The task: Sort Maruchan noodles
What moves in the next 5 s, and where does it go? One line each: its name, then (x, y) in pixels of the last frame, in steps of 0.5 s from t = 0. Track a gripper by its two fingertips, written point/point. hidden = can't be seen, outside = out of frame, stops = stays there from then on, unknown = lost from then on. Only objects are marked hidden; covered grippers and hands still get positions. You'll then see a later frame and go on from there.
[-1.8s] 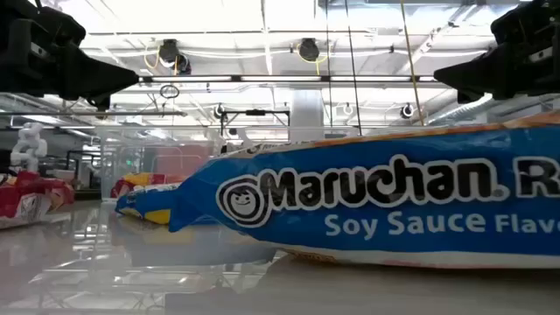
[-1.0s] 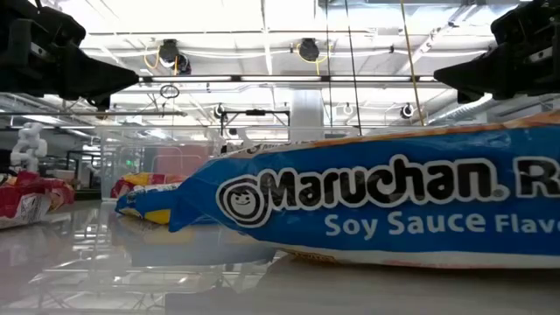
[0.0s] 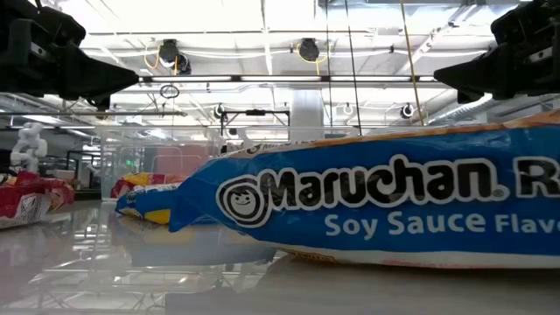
robot's right gripper: (437, 91)/(437, 91) (437, 91)/(437, 91) (437, 91)/(437, 91) (437, 91)/(437, 91) (437, 91)/(437, 91) (437, 91)/(437, 91) (437, 91)/(437, 91) (437, 91)/(437, 91) (436, 85)/(436, 85) (433, 33)/(433, 33) outside

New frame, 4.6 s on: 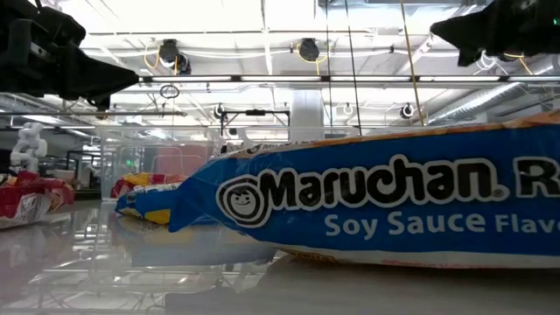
robot's left gripper: (138, 80)/(135, 77) (138, 80)/(135, 77) (139, 79)/(135, 76) (140, 62)/(136, 58) (140, 7)/outside outside outside outside outside outside outside
robot's right gripper: (430, 26)/(430, 26) outside outside outside outside (412, 15)/(414, 19) (520, 72)/(524, 87) outside outside outside (522, 173)/(522, 173)

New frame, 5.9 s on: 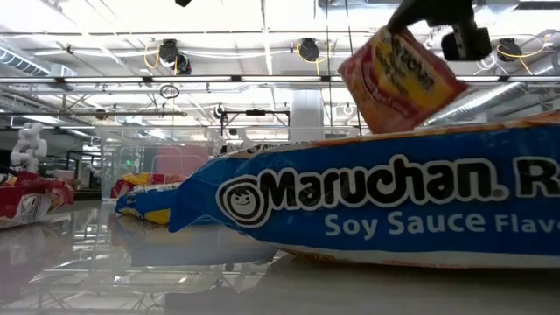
red and yellow noodle packet: (400, 81) hidden hidden hidden hidden hidden hidden (278, 1) (245, 26) (200, 72) (182, 111)
robot's left gripper: outside outside outside outside outside outside outside outside (240, 18)/(246, 7) (190, 69)/(201, 65) (183, 105)/(194, 99)
robot's right gripper: (391, 25)/(391, 25) outside outside outside outside outside outside outside outside outside outside

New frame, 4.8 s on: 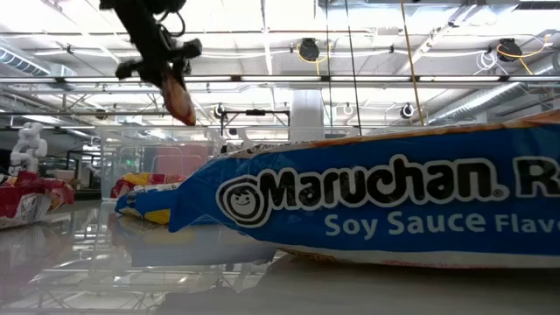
red and yellow noodle packet: (178, 98) (184, 128) (179, 153) (190, 179) stops
robot's left gripper: (174, 95)/(186, 91) (178, 128)/(189, 122) (170, 139)/(187, 130) (171, 113)/(188, 100) (175, 74)/(188, 55) (185, 48)/(195, 19) (190, 48)/(199, 13) (187, 51)/(195, 18) (185, 54)/(193, 20) (185, 59)/(197, 25) (186, 63)/(198, 30)
robot's right gripper: outside outside outside outside outside outside (348, 18)/(356, 42) (344, 141)/(360, 154) (344, 177)/(360, 187) (356, 192)/(369, 205) (355, 187)/(365, 199)

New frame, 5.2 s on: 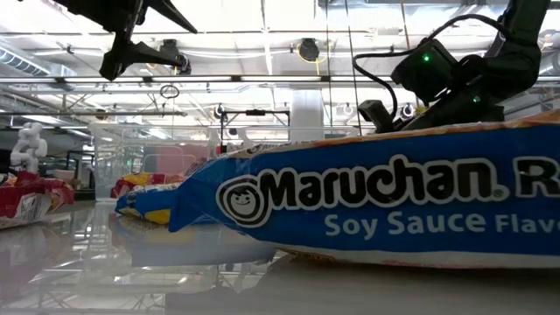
orange-pink noodle packet: hidden hidden hidden hidden hidden hidden hidden (295, 112) (331, 54) (371, 47) (382, 82)
robot's left gripper: (185, 64)/(198, 32) (184, 69)/(198, 39) (183, 67)/(196, 37) (179, 74)/(193, 45) (173, 81)/(187, 54) (170, 85)/(184, 57) (166, 89)/(180, 62) (166, 89)/(180, 62) (171, 87)/(184, 62) stops
robot's right gripper: (353, 184)/(363, 197) (327, 187)/(337, 200) (333, 202)/(333, 202) (330, 181)/(330, 182) (317, 174)/(334, 186) (311, 197)/(324, 208) (299, 172)/(299, 173) (297, 81)/(297, 81) (335, 23)/(335, 23) (372, 19)/(372, 19) (381, 56)/(381, 56)

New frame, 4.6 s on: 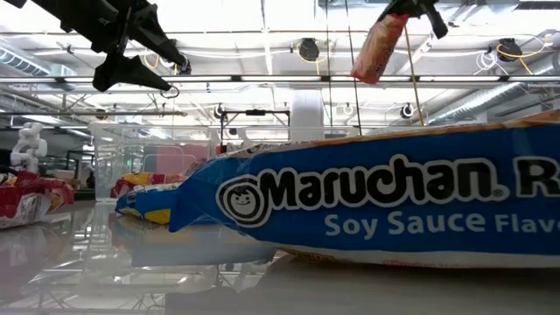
orange-pink noodle packet: (379, 48) (383, 91) hidden hidden hidden hidden hidden hidden hidden hidden hidden
red and yellow noodle packet: (149, 186) (149, 186) (149, 186) (149, 186) (149, 186) (149, 186) (149, 186) (149, 186) (149, 186) (147, 183) (145, 157)
robot's left gripper: (172, 88)/(184, 64) (169, 87)/(184, 59) (175, 98)/(193, 69) (197, 109)/(216, 80) (194, 111)/(212, 80) (128, 157)/(155, 136) (80, 184)/(112, 172) (108, 212)/(140, 195) (129, 210)/(156, 195) (143, 201)/(143, 201) (138, 146)/(138, 146)
robot's right gripper: (376, 22)/(376, 22) (380, 65)/(380, 65) (386, 101)/(386, 101) (397, 131)/(398, 131) (397, 122)/(407, 128) (387, 59)/(394, 70) (374, 31)/(381, 45) (359, 42)/(367, 55) (358, 44)/(366, 58) (358, 43)/(365, 57) (356, 37)/(364, 52)

